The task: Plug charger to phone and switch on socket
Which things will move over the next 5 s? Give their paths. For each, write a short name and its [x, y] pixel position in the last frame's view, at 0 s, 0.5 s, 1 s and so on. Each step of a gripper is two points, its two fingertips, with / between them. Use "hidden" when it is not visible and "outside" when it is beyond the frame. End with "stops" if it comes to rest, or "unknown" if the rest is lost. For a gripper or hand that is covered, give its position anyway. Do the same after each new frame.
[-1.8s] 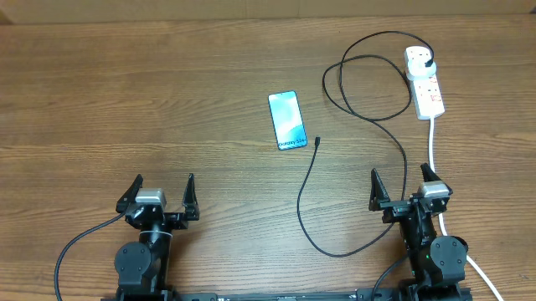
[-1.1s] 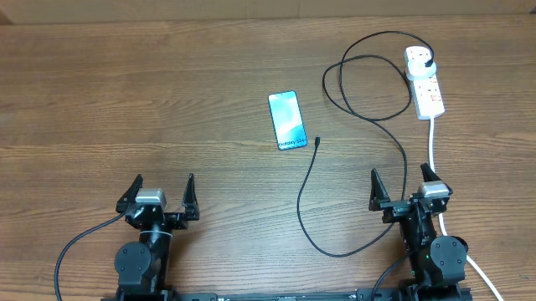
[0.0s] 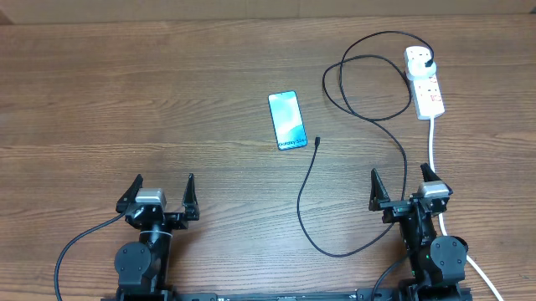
robot's left gripper: [143, 177]/[188, 177] [143, 177]/[188, 177] [143, 177]/[188, 177] [143, 177]/[188, 177] [159, 178]/[195, 176] [158, 162]/[190, 173] [146, 129]/[193, 131] [188, 114]/[242, 108] [251, 85]/[298, 80] [258, 109]/[296, 96] [269, 105]/[305, 92]

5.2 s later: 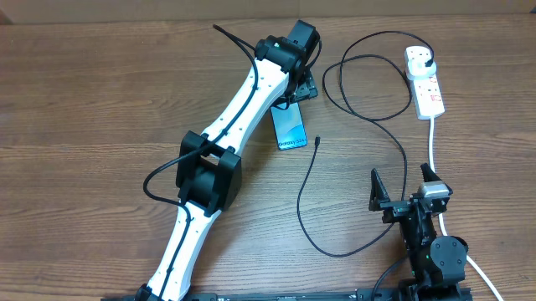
robot's left gripper: [268, 106]/[304, 95] [272, 120]/[307, 112] [270, 119]/[305, 111] [270, 119]/[305, 110] [270, 118]/[304, 110] [270, 118]/[304, 110] [271, 120]/[305, 112] [270, 125]/[305, 117] [267, 127]/[300, 119] [260, 129]/[292, 119] [257, 131]/[290, 119]

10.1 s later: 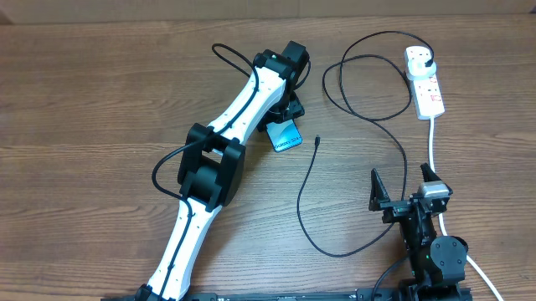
blue-screen smartphone: [280, 123] [280, 123] [274, 124] [276, 110] [277, 90] [263, 70] [246, 63] [247, 66] [248, 67] [249, 68] [272, 86]
robot's left gripper: [265, 128]/[290, 118] [265, 128]/[289, 118] [260, 129]/[284, 119] [268, 119]/[291, 105] [277, 100]/[291, 76] [261, 74]/[262, 44] [246, 71]/[245, 41] [246, 76]/[245, 46] [246, 75]/[245, 46] [250, 77]/[249, 48] [269, 95]/[275, 69]
robot's right gripper: [376, 171]/[421, 165] [376, 171]/[421, 165] [376, 171]/[421, 165] [376, 171]/[421, 165] [376, 171]/[421, 165] [376, 171]/[421, 165] [376, 171]/[421, 165] [377, 170]/[423, 164] [371, 193]/[409, 160] [355, 125]/[391, 109] [284, 121]/[321, 121]

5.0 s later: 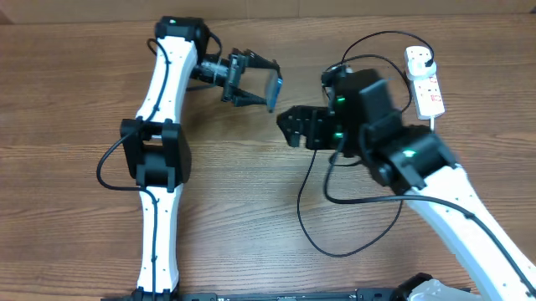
blue-screen smartphone: [274, 88] [285, 103] [286, 105] [289, 105] [290, 106] [291, 106] [292, 106] [293, 106] [293, 106] [293, 106] [299, 106]
robot's left gripper: [270, 97]/[277, 71] [283, 114]/[296, 91] [283, 114]/[297, 92] [286, 116]/[301, 94] [290, 117]/[305, 95] [291, 117]/[306, 95] [291, 116]/[306, 94] [291, 117]/[306, 95] [290, 117]/[306, 94] [290, 117]/[306, 93] [288, 111]/[307, 83]
robot's right gripper: [282, 120]/[320, 121] [289, 116]/[315, 125] [289, 113]/[311, 123] [293, 108]/[310, 116] [296, 108]/[310, 115] [296, 112]/[309, 118] [295, 113]/[307, 118] [298, 114]/[305, 117] [297, 112]/[304, 114] [301, 114]/[302, 114] [302, 115]/[302, 115]

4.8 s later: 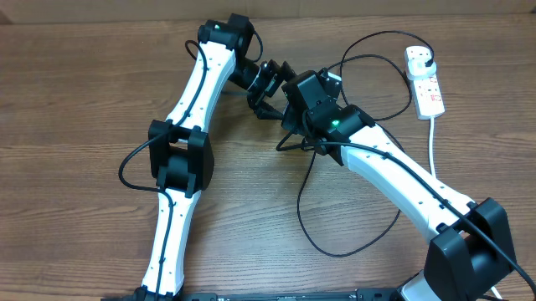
blue-screen smartphone: [294, 106] [307, 105] [310, 99] [302, 88] [277, 72] [257, 71] [251, 74] [243, 80] [238, 85] stops
robot's left gripper: [290, 115]/[309, 88] [261, 98]/[279, 68] [197, 67]/[225, 39] [150, 123]/[191, 103] [157, 171]/[189, 138] [220, 123]/[234, 91] [234, 100]/[238, 69] [235, 90]/[237, 65] [234, 88]/[236, 65] [234, 84]/[235, 71] [234, 78]/[234, 78]
robot's right gripper: [301, 115]/[301, 115] [317, 107]/[317, 107] [326, 95]/[326, 95] [317, 98]/[317, 98] [290, 77]/[290, 77] [273, 75]/[273, 75] [269, 80]/[269, 80] [258, 86]/[258, 86] [253, 89]/[253, 89] [251, 90]/[251, 90] [246, 80]/[249, 102]

